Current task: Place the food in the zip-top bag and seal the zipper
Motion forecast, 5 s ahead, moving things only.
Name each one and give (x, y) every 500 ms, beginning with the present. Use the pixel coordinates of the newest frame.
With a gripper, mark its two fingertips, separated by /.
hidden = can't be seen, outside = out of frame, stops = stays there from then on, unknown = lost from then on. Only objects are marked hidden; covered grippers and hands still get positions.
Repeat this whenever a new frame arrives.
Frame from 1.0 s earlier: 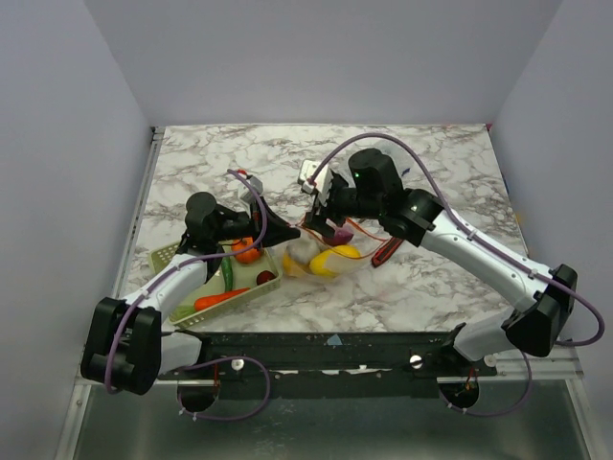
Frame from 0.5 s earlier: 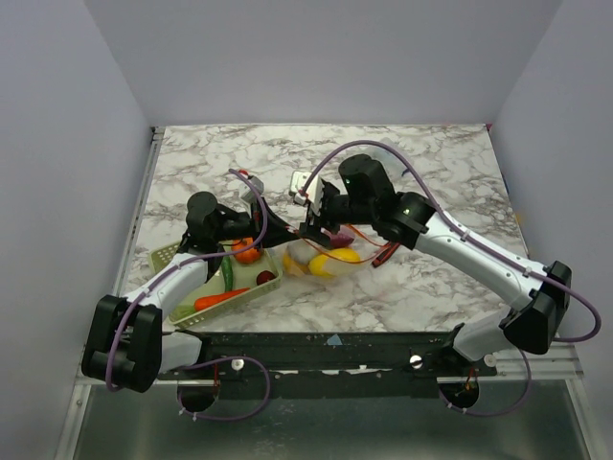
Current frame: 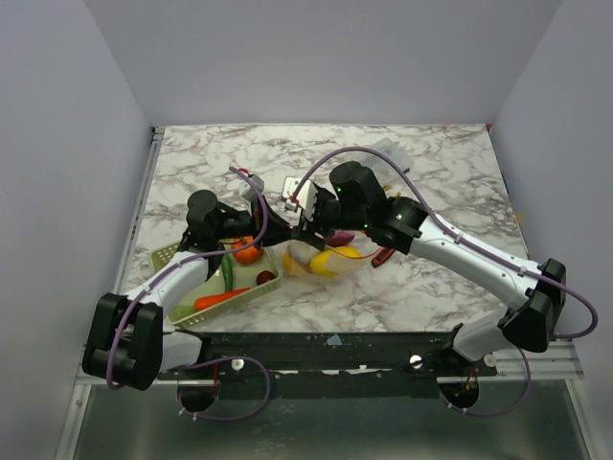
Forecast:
robot's left gripper: (301, 232)/(301, 232) (299, 228)/(299, 229) (299, 230)/(300, 242) (298, 230)/(301, 242) (298, 232)/(299, 238) (299, 235)/(299, 235) (300, 235)/(300, 235) (299, 233)/(299, 233) (297, 230)/(297, 230) (289, 224)/(289, 224) (288, 224)/(288, 224)
robot's right gripper: (293, 236)/(298, 208) (301, 223)/(302, 220) (301, 227)/(301, 227) (299, 232)/(299, 232) (299, 235)/(299, 235) (295, 237)/(296, 224) (287, 239)/(289, 223) (290, 225)/(290, 225) (302, 225)/(302, 225) (333, 234)/(333, 233) (364, 245)/(364, 244)

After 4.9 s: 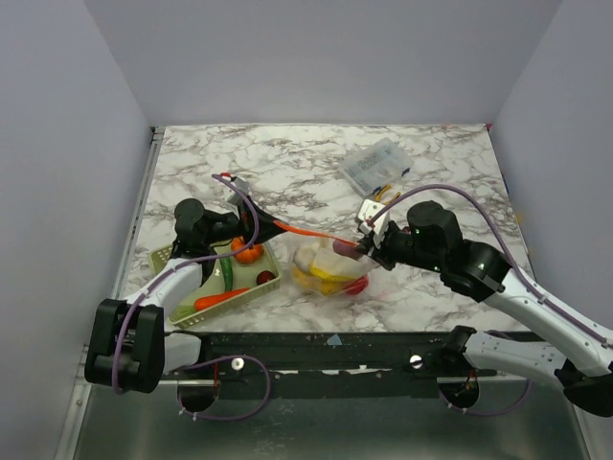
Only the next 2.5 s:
clear zip-top bag with food: (328, 263) (327, 262) (321, 253) (310, 231) (310, 228) (309, 226)
robot's left gripper: (288, 224)/(288, 224) (286, 223)/(286, 223) (282, 214)/(282, 214) (279, 201)/(281, 199) (262, 207)/(283, 194) (220, 189)/(249, 180)
robot's right gripper: (358, 243)/(358, 242) (378, 252)/(379, 252) (366, 255)/(378, 240) (347, 203)/(383, 188) (382, 187)/(422, 183) (414, 180)/(455, 183)

